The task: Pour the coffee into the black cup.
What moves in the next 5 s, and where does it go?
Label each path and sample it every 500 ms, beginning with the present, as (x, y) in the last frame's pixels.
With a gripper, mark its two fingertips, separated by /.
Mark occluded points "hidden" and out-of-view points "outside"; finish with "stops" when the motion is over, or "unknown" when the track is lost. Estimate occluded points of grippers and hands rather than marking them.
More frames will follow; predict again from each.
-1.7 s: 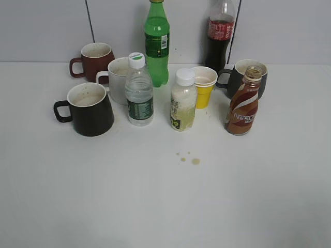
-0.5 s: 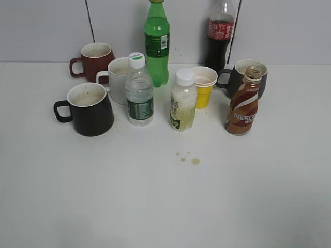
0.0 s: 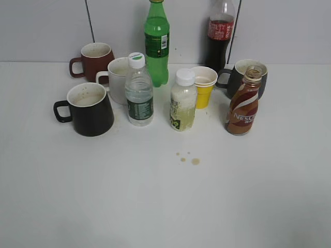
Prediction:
black mug: (88, 109) (88, 109) (88, 109) (88, 109) (88, 109) (88, 109) (89, 107) (90, 106) (92, 104) (86, 105) (98, 115)
robot's left gripper: outside outside outside outside (23, 105)/(35, 107) (38, 110)/(51, 112) (52, 103)/(65, 106) (59, 96)/(70, 99) (73, 91)/(81, 94) (71, 92)/(73, 93) (62, 89)/(64, 89)
robot's right gripper: outside outside outside (303, 57)/outside (278, 88)/(306, 81) (267, 93)/(293, 86) (266, 88)/(292, 81) (265, 88)/(291, 82) (264, 89)/(292, 82) (242, 121)/(268, 113) (227, 115)/(251, 109)

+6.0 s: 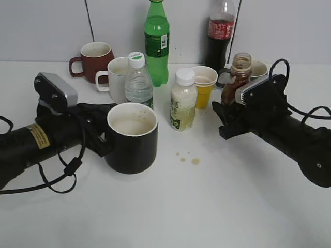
black mug: (130, 137) (150, 139) (158, 139) (162, 139) (160, 143) (160, 145) (159, 149) (159, 151) (159, 151) (159, 151) (160, 144)
brown Nescafe coffee bottle: (235, 91) (212, 95) (209, 97) (207, 96) (205, 95) (203, 97) (201, 99) (201, 100) (201, 100) (201, 100) (206, 95)
robot's left gripper: (118, 109)/(119, 110) (138, 107)/(140, 108) (151, 105)/(152, 106) (154, 105)/(156, 107) (153, 109)/(155, 111) (153, 113)/(154, 114) (155, 116)/(156, 117) (154, 118)/(155, 120) (154, 118)/(155, 120) (154, 119)/(155, 120) (156, 113)/(157, 115)
robot's right gripper: (216, 106)/(235, 96) (194, 104)/(209, 83) (199, 103)/(210, 80) (200, 101)/(209, 78) (200, 100)/(208, 76) stops

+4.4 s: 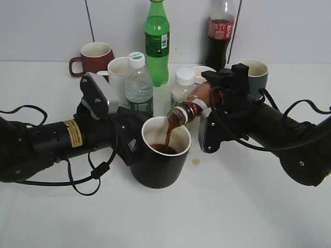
black mug: (159, 151) (161, 146) (149, 135) (111, 124) (93, 117) (86, 112) (88, 115) stops
brown Nescafe coffee bottle: (201, 100) (204, 97) (219, 89) (241, 91) (253, 106) (258, 111) (258, 109) (251, 93) (247, 100) (246, 105) (246, 107)
robot's left gripper: (154, 119)/(155, 120) (156, 113)/(157, 115) (147, 103)/(148, 104) (88, 98)/(89, 99) (57, 96)/(59, 96) (67, 100)/(69, 100) (65, 107)/(70, 108) (56, 113)/(67, 114) (52, 120)/(63, 122) (38, 107)/(50, 107) outside
robot's right gripper: (202, 97)/(205, 75) (201, 98)/(207, 74) (202, 93)/(220, 75) (223, 112)/(246, 106) (241, 126)/(264, 124) (236, 124)/(259, 122) (237, 124)/(260, 122) (233, 104)/(256, 100) (226, 115)/(248, 111) (227, 119)/(256, 116) (237, 136)/(267, 132)

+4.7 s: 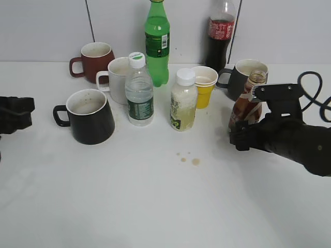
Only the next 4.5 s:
robot's left gripper: (20, 99)/(33, 99) outside outside stops
robot's right gripper: (235, 129)/(265, 126) (242, 141)/(273, 136) (303, 181)/outside outside outside outside outside stops

